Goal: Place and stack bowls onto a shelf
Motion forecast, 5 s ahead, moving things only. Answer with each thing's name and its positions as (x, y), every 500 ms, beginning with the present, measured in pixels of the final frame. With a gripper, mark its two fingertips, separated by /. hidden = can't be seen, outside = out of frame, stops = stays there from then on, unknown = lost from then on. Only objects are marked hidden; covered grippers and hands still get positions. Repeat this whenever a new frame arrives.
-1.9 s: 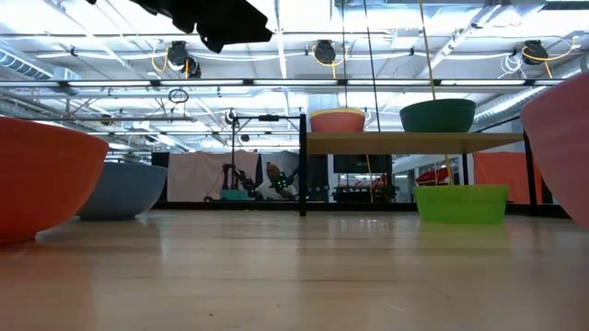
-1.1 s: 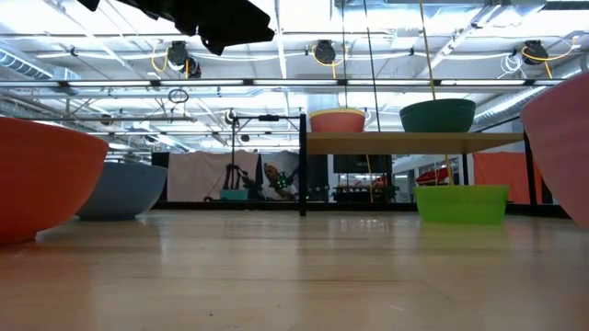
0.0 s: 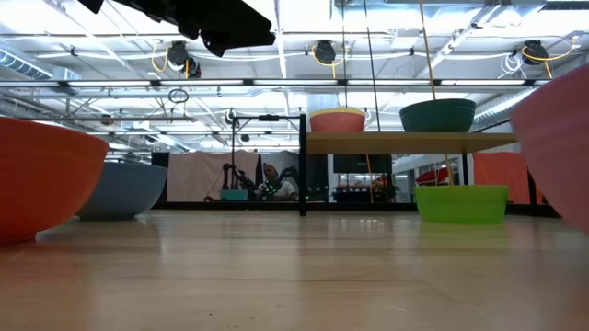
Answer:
pink bowl: (576, 147) (547, 120) (488, 62) (438, 34) (429, 35) (435, 51) (436, 75) (437, 90) (437, 99) stops
robot's left gripper: (275, 40)/(270, 29) (274, 42)/(269, 31) (278, 63)/(274, 54) (284, 74)/(280, 64) (284, 74)/(279, 64) (287, 67)/(283, 56) (287, 65)/(283, 53) stops
robot's right gripper: outside outside (523, 15)/(523, 15) (449, 8)/(449, 8) (431, 21)/(431, 21) (437, 40)/(437, 40) (426, 65)/(426, 65) (426, 93)/(426, 93) (426, 97)/(426, 97) (425, 95)/(425, 95) (422, 83)/(425, 85)

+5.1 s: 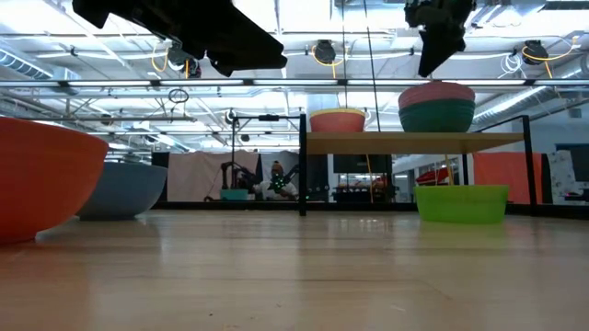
robot's left gripper: (286, 63)/(281, 52) (286, 63)/(281, 52) (284, 66)/(280, 55) (284, 66)/(280, 54) (284, 66)/(280, 55) (284, 65)/(279, 53) (237, 103)/(234, 97) (174, 129)/(169, 126) (132, 133)/(118, 129) (14, 26)/outside outside
robot's right gripper: (421, 77)/(424, 79) (417, 95)/(417, 95) (425, 82)/(425, 82) (453, 80)/(453, 80) (457, 91)/(457, 91) (464, 90)/(464, 90) (444, 50)/(444, 50) (418, 52)/(418, 52) (412, 72)/(412, 72) (407, 71)/(407, 71) (393, 60)/(393, 60)

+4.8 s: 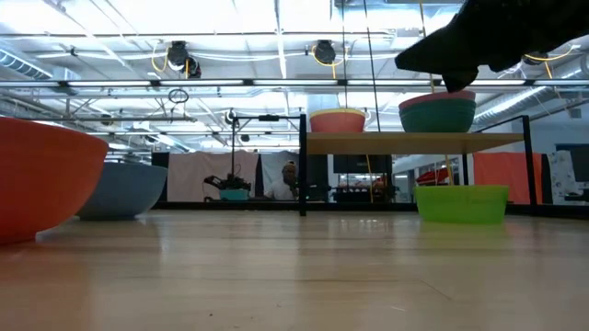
small translucent orange bowl: hidden hidden hidden hidden (136, 13) (244, 7) (329, 6) (334, 8) (329, 43) (341, 89) (337, 97)
large red-orange bowl: (18, 178) (18, 178) (18, 178) (27, 178) (38, 180) stops
robot's left gripper: outside outside outside outside outside outside (318, 22)/(317, 22) (338, 6)/(338, 7) (329, 49)/(329, 49) (338, 94)/(338, 94) (334, 100)/(334, 101)
robot's right gripper: (394, 64)/(394, 64) (403, 57)/(403, 57) (390, 68)/(390, 68) (387, 51)/(387, 51) (398, 76)/(398, 76) (404, 72)/(404, 72) (400, 65)/(400, 65) (400, 57)/(400, 57) (401, 62)/(401, 62) (402, 66)/(402, 66) (402, 67)/(402, 67)

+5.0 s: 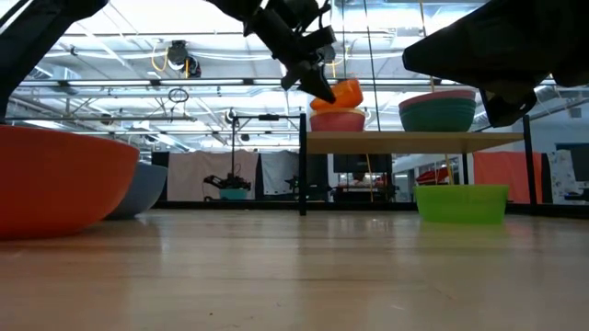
small translucent orange bowl: (337, 97) (338, 114) stops
large red-orange bowl: (42, 181) (42, 181) (42, 181) (42, 181) (42, 181) (42, 181) (42, 181) (42, 181) (65, 148) (140, 92) (183, 80)
robot's left gripper: (334, 100)/(334, 101) (333, 103)/(331, 106) (332, 88)/(331, 92) (298, 75)/(297, 71) (249, 52)/(247, 47) (168, 52)/(158, 45) outside outside outside (83, 90)/(81, 90) (142, 80)/(140, 80)
robot's right gripper: (402, 67)/(402, 67) (402, 67)/(402, 67) (402, 67)/(402, 67) (403, 75)/(403, 75) (338, 90)/(338, 90) (221, 24)/(221, 24) (224, 40)/(224, 40) (223, 37)/(223, 37) (229, 22)/(229, 22) outside (265, 9)/(253, 16)

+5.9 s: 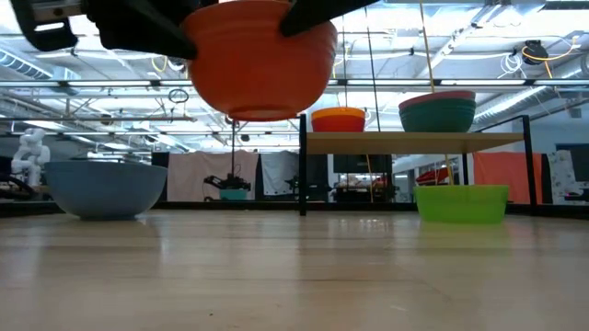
large red-orange bowl: (260, 60) (283, 70) (321, 59) (376, 36) (414, 37) (427, 58) (434, 77) (436, 82) (437, 86) (440, 86) (442, 90)
robot's left gripper: (226, 45)/(204, 53) (262, 12)/(245, 25) (249, 10)/(248, 10) (247, 19)/(250, 1) (271, 64)/(274, 57) (312, 36)/(317, 22) stops
robot's right gripper: (272, 36)/(271, 36) (270, 61)/(270, 61) (301, 36)/(301, 36) (366, 11)/(366, 11) (396, 22)/(396, 22) (408, 50)/(408, 50) (410, 75)/(410, 75) (411, 77)/(411, 77) (413, 79)/(416, 79) (416, 81)/(418, 81) (416, 84)/(416, 84)

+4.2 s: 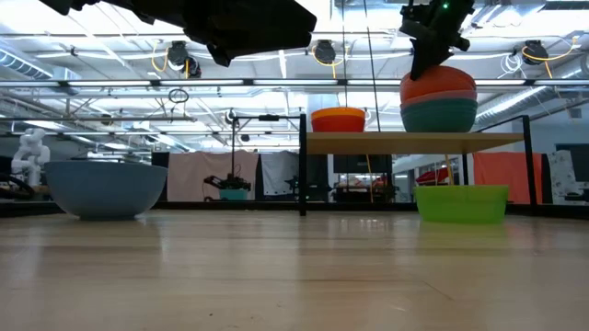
robot's left gripper: (310, 38)/(313, 23) (310, 38)/(313, 23) (310, 38)/(313, 24) (310, 38)/(313, 24) (309, 44)/(312, 31) (307, 41)/(310, 27) (305, 38)/(307, 24) (306, 54)/(309, 44) (296, 89)/(299, 84) (289, 102)/(292, 97) (284, 110)/(287, 104)
robot's right gripper: (414, 80)/(418, 80) (416, 80)/(417, 80) (418, 91)/(419, 91) (413, 89)/(417, 89) (407, 67)/(410, 67) (398, 88)/(398, 88) (402, 72)/(402, 72) (407, 43)/(407, 43) (404, 65)/(404, 65) (421, 92)/(421, 92) (452, 140)/(451, 140)

